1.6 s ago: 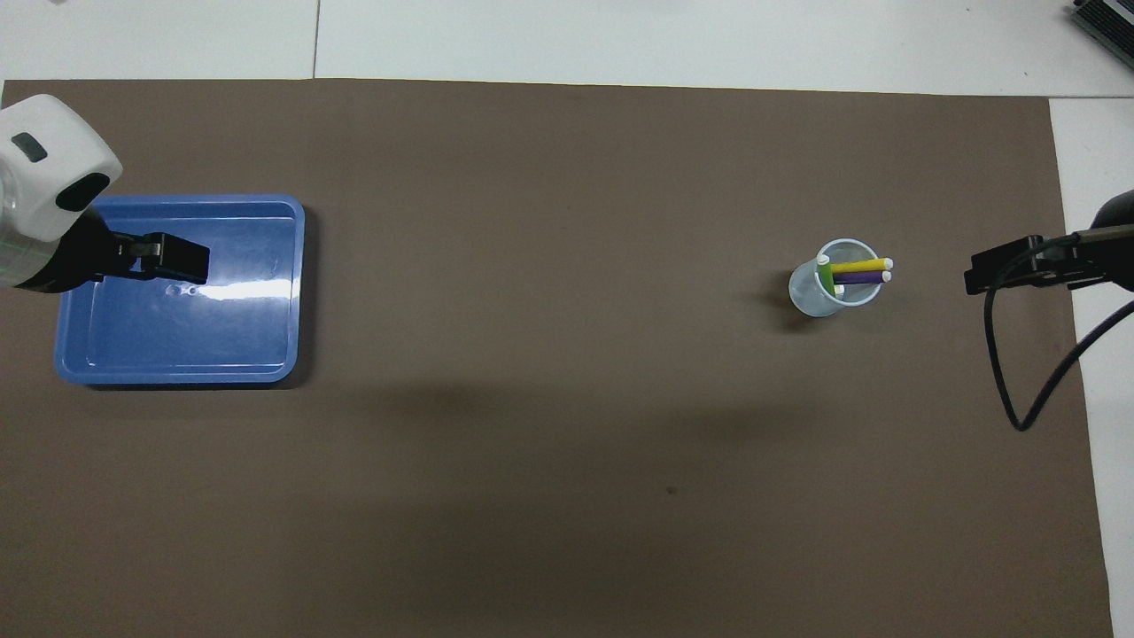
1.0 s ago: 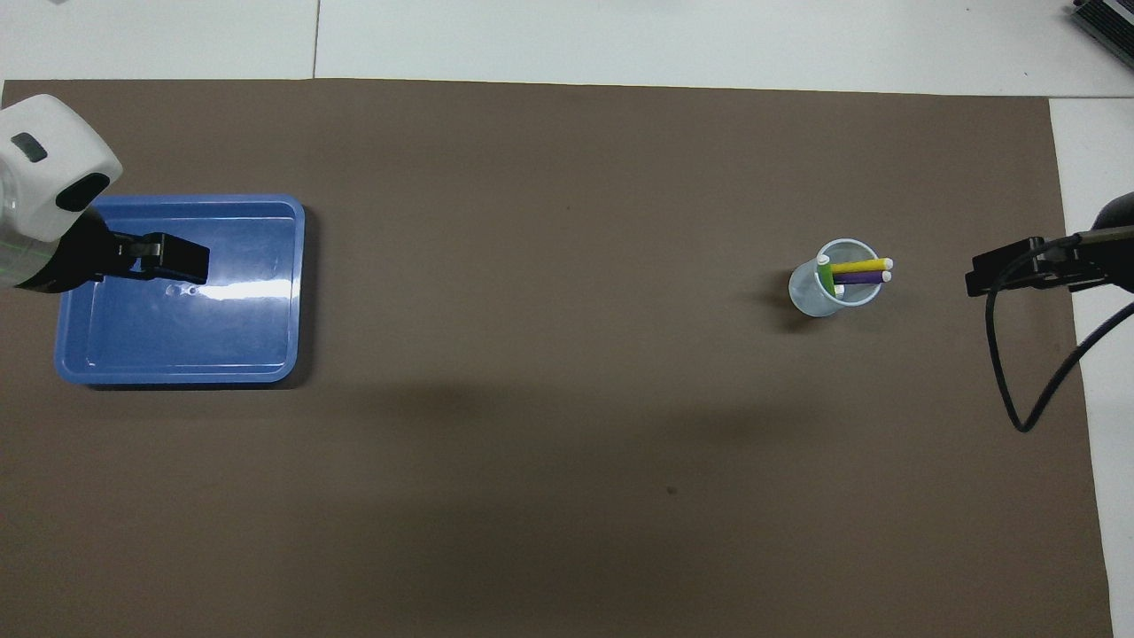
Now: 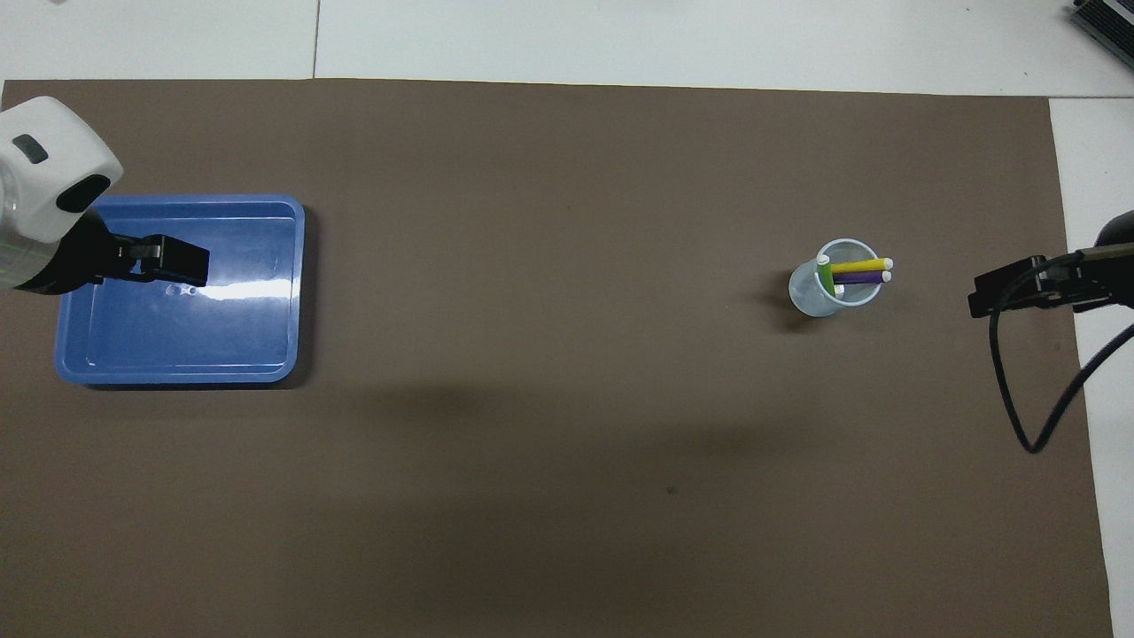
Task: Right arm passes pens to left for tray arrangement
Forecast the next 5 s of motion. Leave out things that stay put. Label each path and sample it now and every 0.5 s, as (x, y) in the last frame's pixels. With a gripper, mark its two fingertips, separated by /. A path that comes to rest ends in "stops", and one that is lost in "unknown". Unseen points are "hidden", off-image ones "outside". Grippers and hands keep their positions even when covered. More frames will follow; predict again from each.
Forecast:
robot's right gripper: (1075, 301)/(978, 306) (1074, 305)/(976, 310) (1014, 286)/(920, 278) (943, 227)/(859, 223) (913, 209)/(843, 228) (891, 213)/(839, 255) (849, 233)/(821, 266) (833, 234)/(812, 264) (828, 245)/(807, 274) (830, 247)/(812, 272) (829, 254)/(817, 270)

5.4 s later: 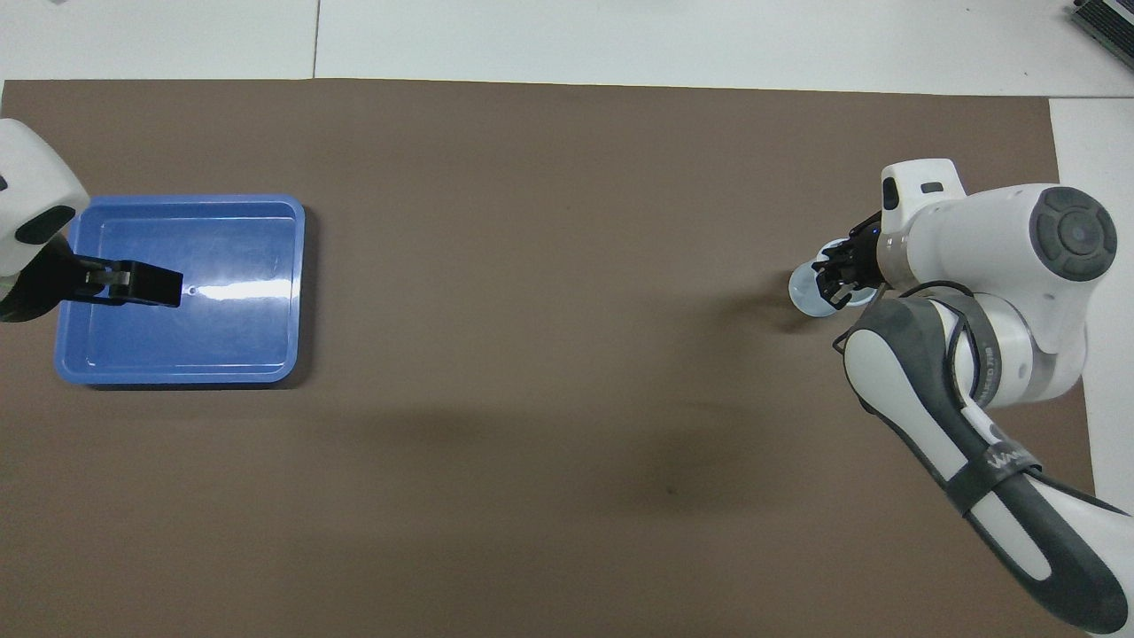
green pen: hidden (838, 269) (850, 257) (886, 220) (877, 198) (764, 194) (680, 191) (585, 208) (487, 231) (441, 260) (436, 262)
robot's left gripper: (160, 308)/(57, 303) (161, 323)/(62, 319) (166, 333)/(68, 328) (164, 329)/(69, 324) (172, 323)/(82, 321) (184, 320)/(107, 329) (229, 317)/(167, 354) (260, 300)/(221, 369) (298, 275)/(276, 355) (377, 234)/(369, 313) (384, 229)/(379, 306)
robot's right gripper: (826, 257)/(818, 267) (833, 255)/(825, 265) (863, 229)/(853, 239) (893, 187)/(881, 197) (902, 158)/(886, 165) (802, 169)/(788, 165) (701, 167)/(690, 154) (612, 203)/(604, 187) (536, 235)/(532, 219) (493, 266)/(489, 250) (492, 267)/(488, 251)

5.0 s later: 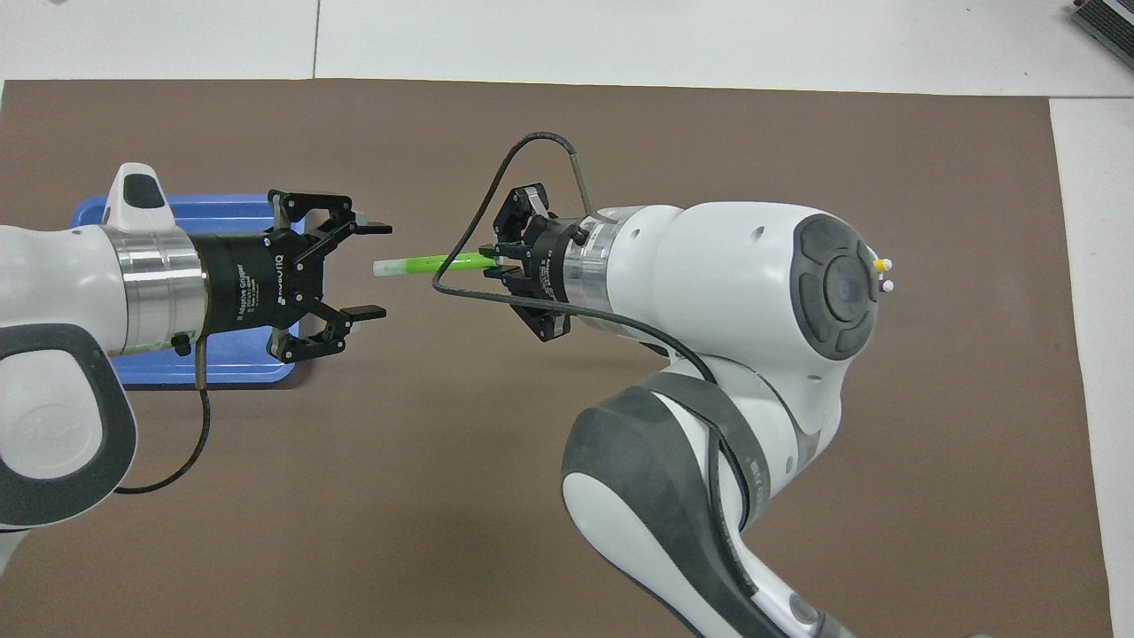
green pen: (436, 262) (414, 264) (411, 262) (411, 268) (409, 271) (406, 282) (361, 317) (281, 314) (240, 296) (237, 280) (224, 274)
robot's left gripper: (384, 229)/(379, 306) (408, 236)/(404, 298) (409, 244)/(406, 295) (406, 254)/(405, 271) (406, 256)/(404, 273) (397, 263)/(394, 279) (334, 299)/(324, 309) (262, 295)/(250, 303) (237, 272)/(223, 278) (248, 257)/(235, 261) (221, 251)/(207, 251)
robot's right gripper: (491, 268)/(488, 251) (469, 272)/(467, 255) (464, 268)/(462, 250) (463, 276)/(461, 259) (463, 285)/(459, 260) (461, 296)/(455, 260) (490, 309)/(473, 221) (592, 283)/(563, 203) (744, 263)/(696, 203) (874, 254)/(814, 214) (936, 278)/(877, 253)

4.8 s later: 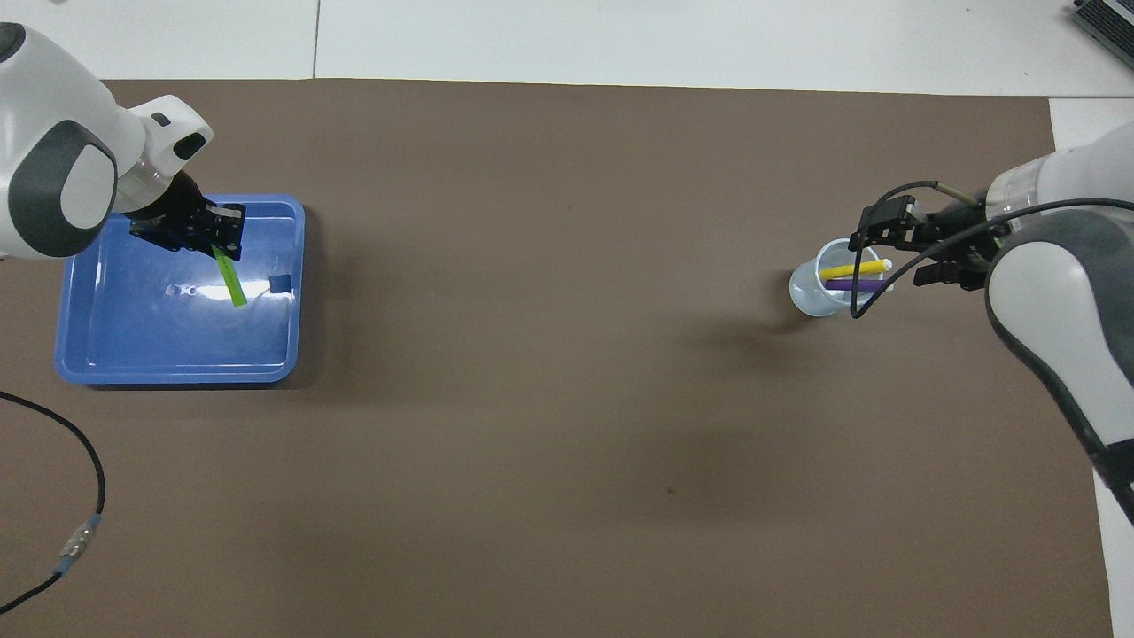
green pen: (229, 273) (217, 275) (234, 276) (245, 291) (243, 296) (243, 296) (236, 292) (216, 288) (188, 285) (170, 284) (169, 284)
robot's left gripper: (235, 252)/(222, 253) (224, 254)/(210, 253) (242, 255)/(229, 254) (254, 268)/(242, 266) (249, 277)/(237, 276) (263, 282)/(239, 279) (270, 275)/(209, 270) (233, 237)/(161, 231) (237, 240)/(156, 234) (218, 249)/(125, 242) (221, 259)/(129, 254)
robot's right gripper: (913, 275)/(852, 244) (937, 272)/(884, 257) (916, 265)/(877, 258) (901, 272)/(867, 266) (896, 267)/(868, 262) (890, 267)/(868, 263) (884, 263)/(871, 261) (883, 261)/(871, 259) (894, 258)/(882, 256) (911, 256)/(897, 256) (913, 233)/(896, 235)

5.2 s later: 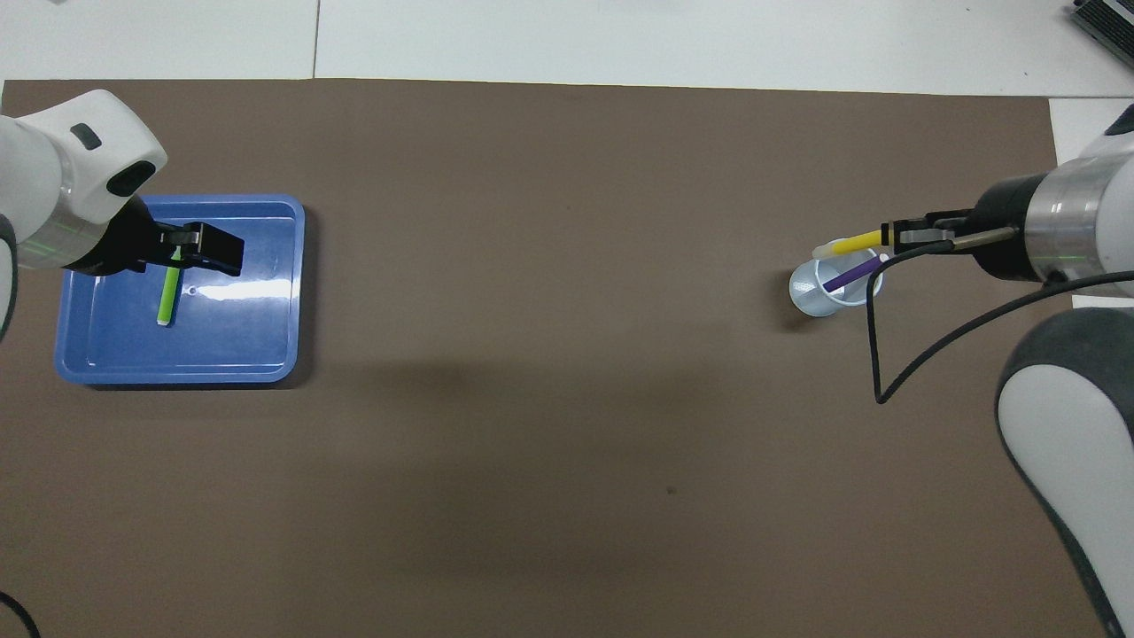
yellow pen: (861, 241) (791, 226) (624, 221) (539, 228) (487, 243) (454, 267) (406, 305) (400, 302) (401, 299) (397, 303) (351, 328)
robot's left gripper: (241, 267)/(154, 267) (242, 279)/(169, 296) (256, 277)/(205, 338) (283, 245)/(258, 323) (317, 226)/(307, 314) (330, 213)/(327, 307) (400, 222)/(398, 314) (402, 238)/(401, 307) (402, 264)/(400, 303) (403, 282)/(400, 306) (367, 314)/(360, 330)
robot's right gripper: (888, 231)/(871, 233) (793, 213)/(775, 214) (658, 220)/(638, 219) (569, 233)/(548, 231) (527, 248)/(507, 246) (465, 292)/(443, 292) (434, 320)/(412, 320) (433, 320)/(411, 320) (433, 319)/(411, 319) (436, 313)/(414, 312) (463, 310)/(396, 307)

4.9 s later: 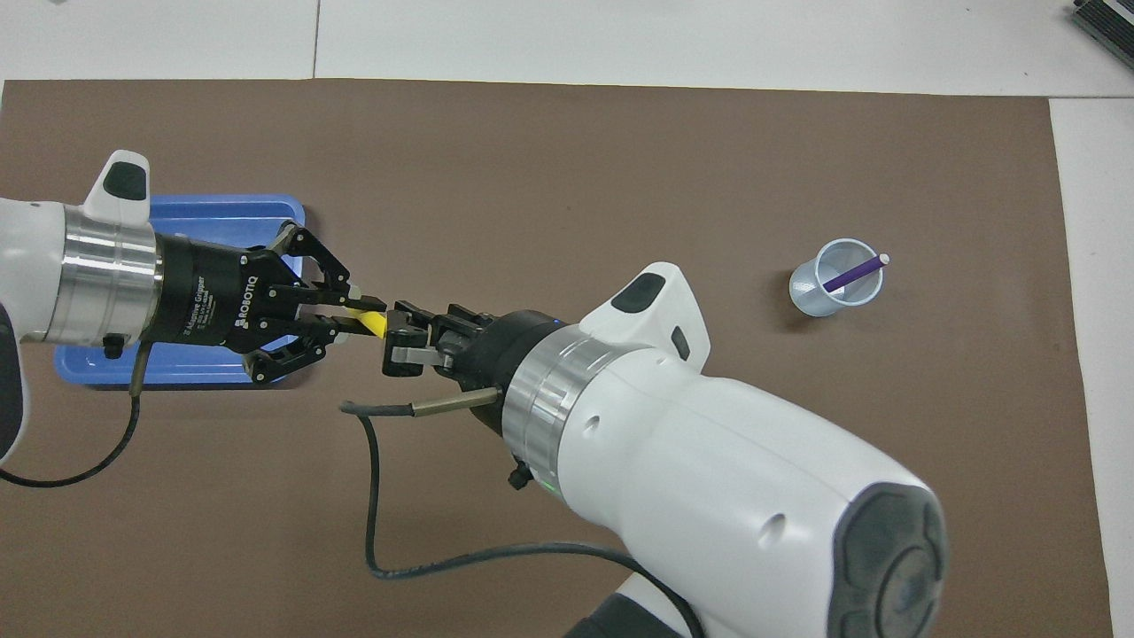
yellow pen: (372, 321) (285, 351) (190, 322) (168, 293) (171, 285) (184, 294) (198, 302) (203, 303) (210, 304) stops
robot's left gripper: (377, 307)/(371, 325) (300, 330)/(287, 337) (205, 312)/(189, 309) (179, 282)/(165, 277) (185, 274)/(172, 270) (191, 282)/(178, 280) (209, 292)/(196, 291) (213, 292)/(201, 292) (221, 292)/(201, 292) (227, 290)/(190, 290) (233, 265)/(169, 263)
robot's right gripper: (450, 314)/(401, 311) (567, 291)/(470, 274) (819, 244)/(737, 239) (935, 236)/(865, 252) (919, 227)/(882, 263) (908, 233)/(882, 264) (897, 248)/(876, 273) (889, 253)/(870, 275) (883, 259)/(870, 276) (883, 259)/(874, 270) (884, 258)/(875, 268)

